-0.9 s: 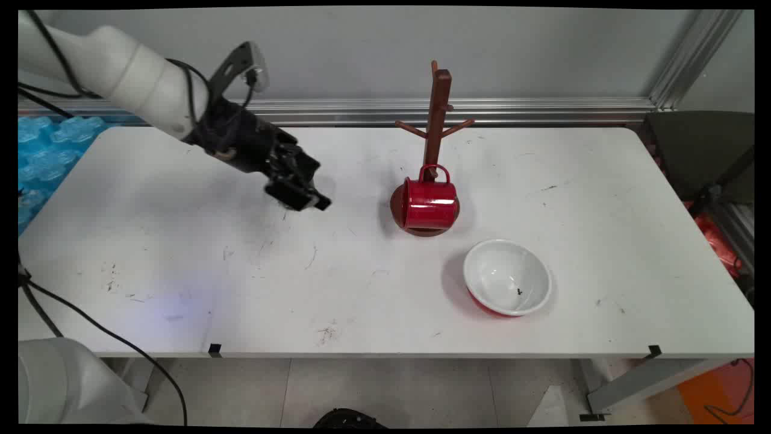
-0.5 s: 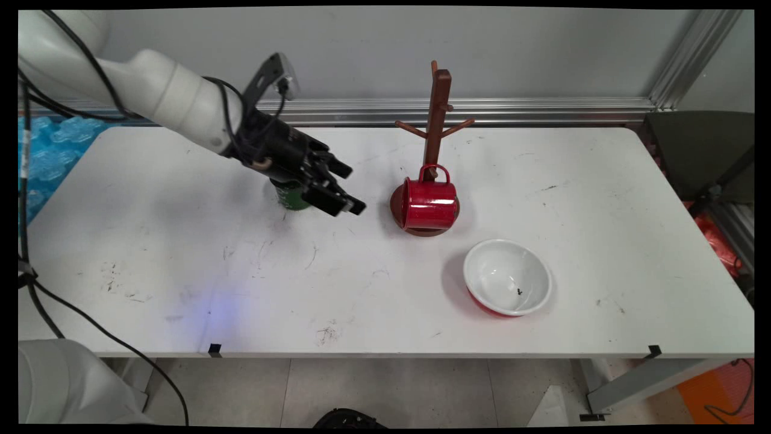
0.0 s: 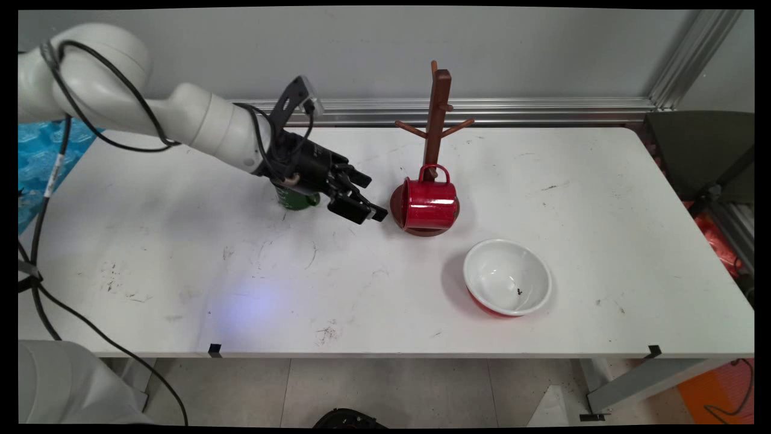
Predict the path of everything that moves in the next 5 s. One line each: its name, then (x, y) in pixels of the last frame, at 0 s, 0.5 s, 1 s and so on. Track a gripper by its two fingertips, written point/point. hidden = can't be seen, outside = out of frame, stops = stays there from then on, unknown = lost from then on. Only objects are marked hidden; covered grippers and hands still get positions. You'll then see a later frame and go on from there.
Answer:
black robot gripper: (384, 216)/(369, 182) (396, 214)/(378, 185) (407, 212)/(387, 187) (417, 212)/(398, 189) (425, 213)/(407, 193) (428, 213)/(415, 200) (430, 211)/(423, 205) (432, 211)/(426, 204) (434, 211)/(428, 204) (433, 215)/(427, 208) (421, 225)/(417, 217)

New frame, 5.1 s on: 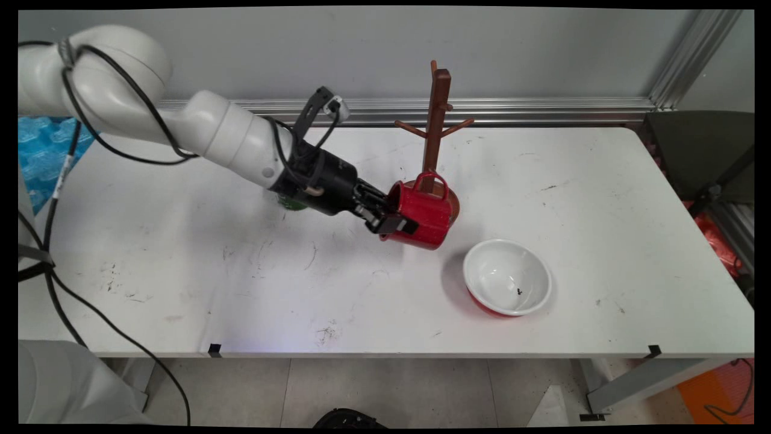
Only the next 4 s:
red mug: (418, 215) (386, 216) (358, 212) (328, 210) (305, 209) (295, 217) (293, 221) (295, 224) (290, 227)
black robot gripper: (417, 228)/(413, 219) (377, 230)/(377, 222) (345, 229)/(346, 220) (311, 226)/(315, 218) (287, 224)/(291, 217) (277, 234)/(282, 226) (276, 237)/(281, 229) (279, 241)/(284, 233) (276, 245)/(281, 236)

